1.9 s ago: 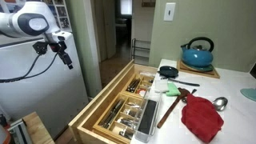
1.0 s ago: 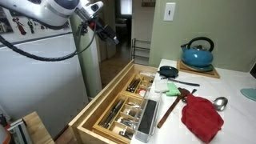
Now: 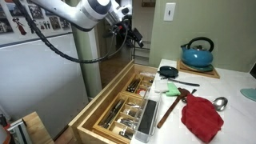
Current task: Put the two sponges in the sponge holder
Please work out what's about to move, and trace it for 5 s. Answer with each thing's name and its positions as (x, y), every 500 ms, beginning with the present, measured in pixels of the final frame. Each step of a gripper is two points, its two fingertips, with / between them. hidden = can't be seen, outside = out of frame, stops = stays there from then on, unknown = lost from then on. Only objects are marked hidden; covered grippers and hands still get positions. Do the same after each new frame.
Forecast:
white sponge: (162, 85) (162, 85) (162, 85) (162, 85) (162, 85) (162, 85) (161, 83) (161, 82) (161, 79) stops
gripper: (142, 46)/(133, 47) (154, 59)/(143, 57) (159, 69)/(146, 65) (158, 71)/(145, 66) (166, 79)/(151, 74) (170, 87)/(156, 80) (170, 88)/(161, 84) (165, 82)/(164, 81) (164, 68)/(163, 68) (166, 71)/(165, 71) (165, 72)/(163, 71)

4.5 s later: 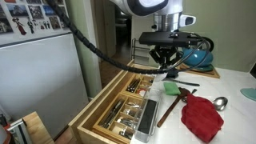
white sponge: (160, 76) (160, 78) (160, 79) (159, 81) (157, 89) (154, 97) (155, 103) (157, 108) (158, 108) (159, 107) (159, 105)
clear plastic sponge holder: (148, 114) (148, 114) (148, 114) (148, 114) (148, 114) (148, 114) (148, 115) (149, 115) (152, 115) (156, 115) (153, 115)
gripper: (166, 72)/(164, 72) (165, 72)/(163, 71) (168, 71)/(166, 71) (162, 77)/(161, 77) (161, 86)/(159, 86) (158, 92)/(157, 92) (158, 96)/(157, 96) (159, 101)/(157, 101) (163, 103)/(161, 103) (163, 103)/(161, 103) (168, 102)/(156, 101)

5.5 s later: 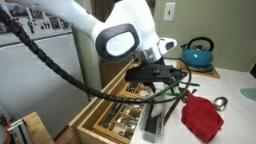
green sponge: (172, 88) (172, 88) (172, 88) (172, 88) (172, 88) (172, 88) hidden hidden (168, 87) (172, 83) (170, 73)
gripper: (172, 92)/(155, 92) (177, 71)/(157, 72) (176, 67)/(158, 67) (176, 68)/(159, 67) (176, 82)/(160, 76) (178, 92)/(165, 82) (177, 93)/(166, 82) (175, 94)/(167, 86) (175, 91)/(172, 87) (179, 85)/(177, 83) (179, 68)/(177, 68)

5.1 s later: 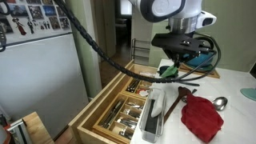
green sponge: (170, 72) (161, 80) (159, 95) (157, 104) (156, 107) (156, 109) (157, 109) (156, 106) stops
gripper: (178, 67)/(176, 67) (170, 68)/(168, 68) (167, 85)/(165, 85) (165, 93)/(162, 93) (163, 95)/(161, 95) (162, 96)/(160, 96) (162, 95)/(160, 95) (160, 92)/(158, 92) (160, 92)/(158, 92) (165, 89)/(154, 93) (170, 82)/(152, 88)

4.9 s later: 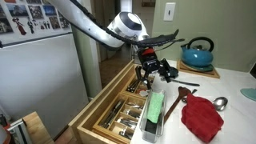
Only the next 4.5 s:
gripper: (169, 82)/(152, 88) (171, 85)/(149, 89) (168, 92)/(145, 89) (167, 96)/(145, 91) (165, 103)/(148, 99) (158, 105)/(153, 104) (161, 104)/(156, 103) (168, 100)/(150, 96) (172, 84)/(150, 79) (174, 68)/(154, 63)

